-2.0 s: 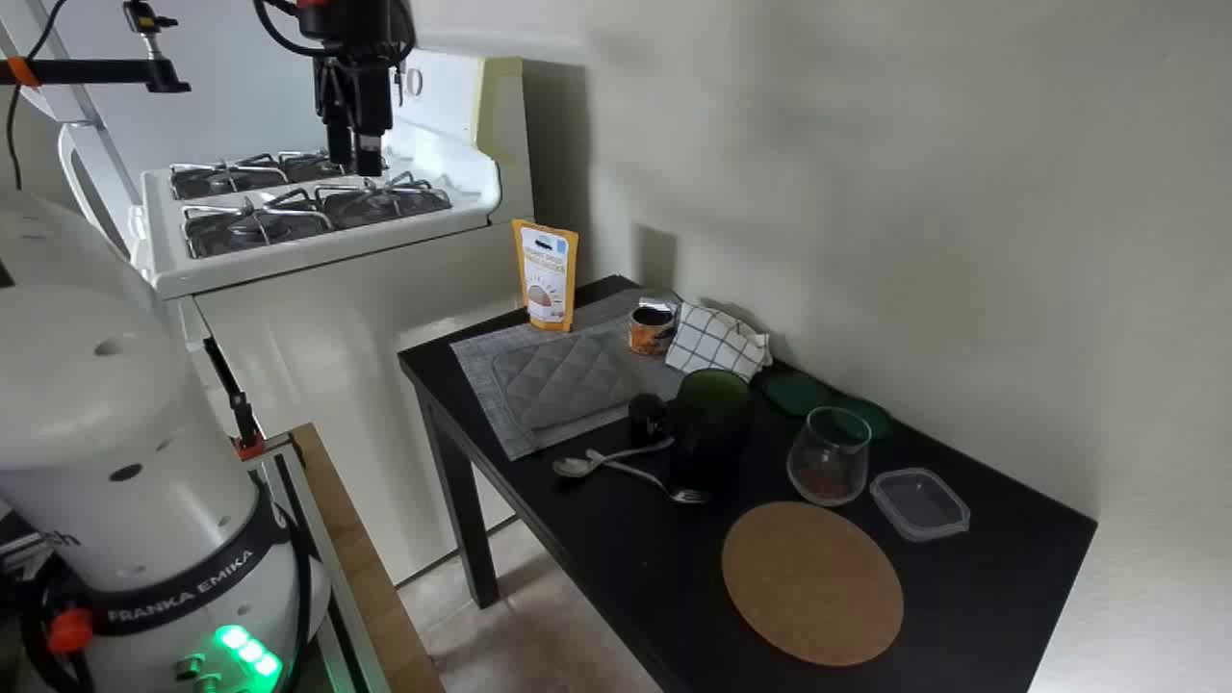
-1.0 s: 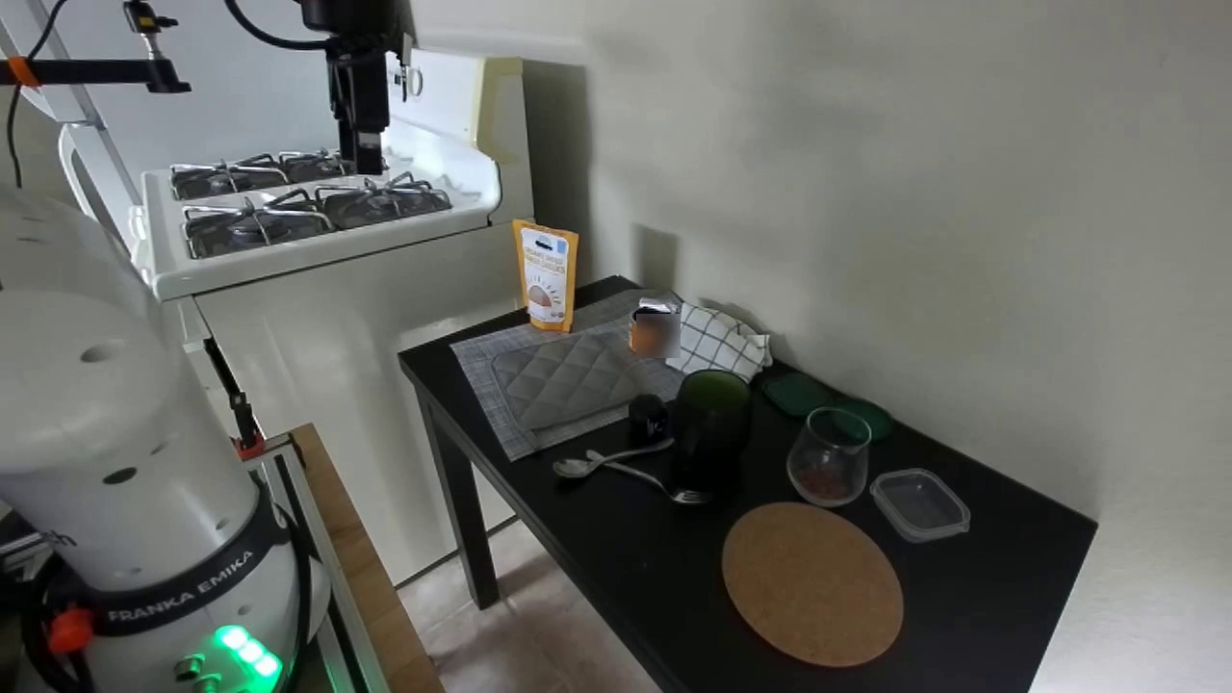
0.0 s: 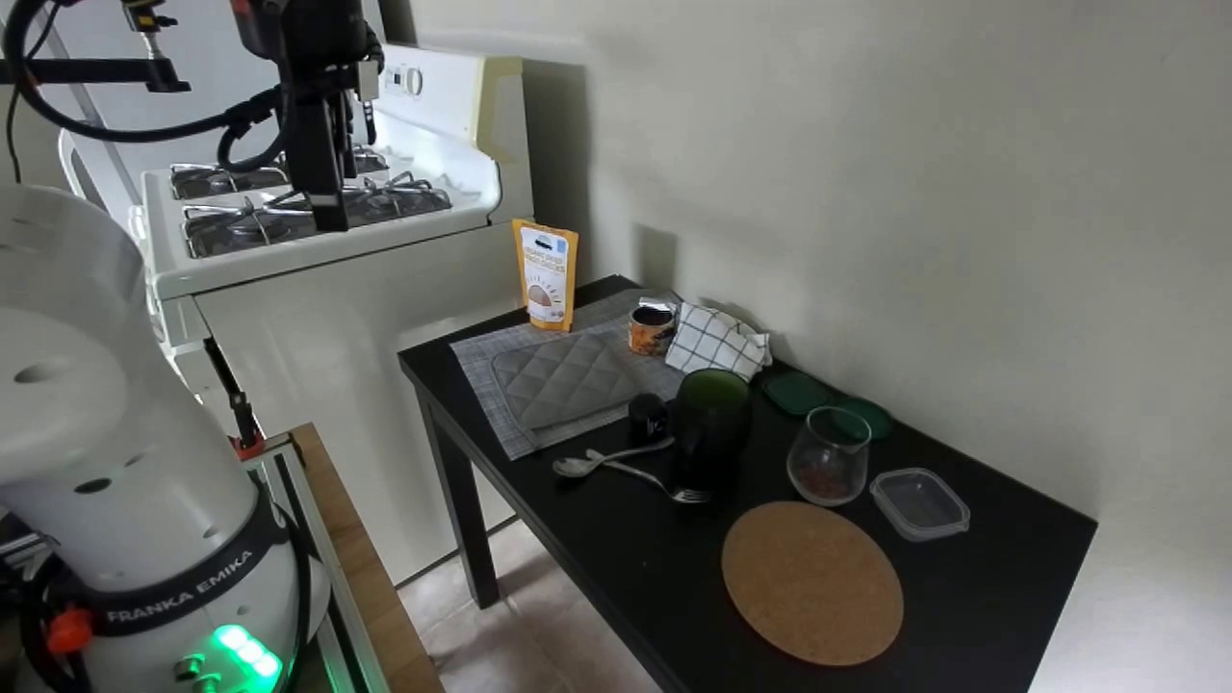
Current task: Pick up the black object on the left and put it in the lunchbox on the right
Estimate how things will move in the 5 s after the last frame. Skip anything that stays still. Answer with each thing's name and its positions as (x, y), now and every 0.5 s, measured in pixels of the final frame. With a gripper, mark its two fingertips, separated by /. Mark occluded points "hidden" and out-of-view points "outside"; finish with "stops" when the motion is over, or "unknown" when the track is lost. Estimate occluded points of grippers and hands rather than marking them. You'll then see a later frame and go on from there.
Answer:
gripper: (341, 233)/(349, 185) (341, 233)/(349, 185) (397, 211)/(389, 163) (532, 205)/(482, 164) (581, 240)/(525, 196) (605, 226)/(546, 195) (604, 265)/(554, 243) (597, 319)/(556, 288) (596, 349)/(563, 315) (636, 393)/(606, 359) (652, 400)/(627, 367)

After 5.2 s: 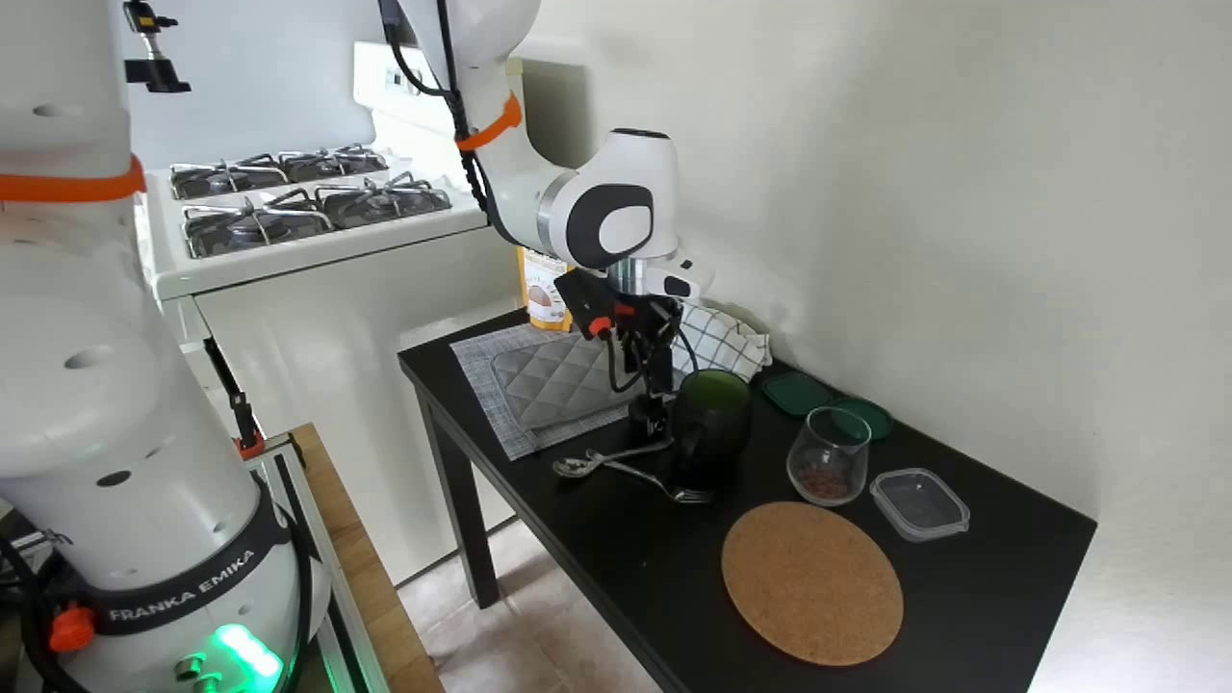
small black cup: (647, 418) (648, 418) (649, 418) (650, 377) (695, 310) (748, 326) (801, 343) (855, 359) (919, 379) (983, 399) (982, 401)
gripper: (654, 405)/(631, 373) (650, 419)/(633, 386) (649, 425)/(642, 407) (649, 388)/(640, 375) (698, 322)/(688, 308) (710, 317)/(699, 300) (770, 344)/(763, 324) (855, 380)/(854, 353) (884, 380)/(883, 352) (975, 420)/(973, 390) (986, 427)/(983, 399)

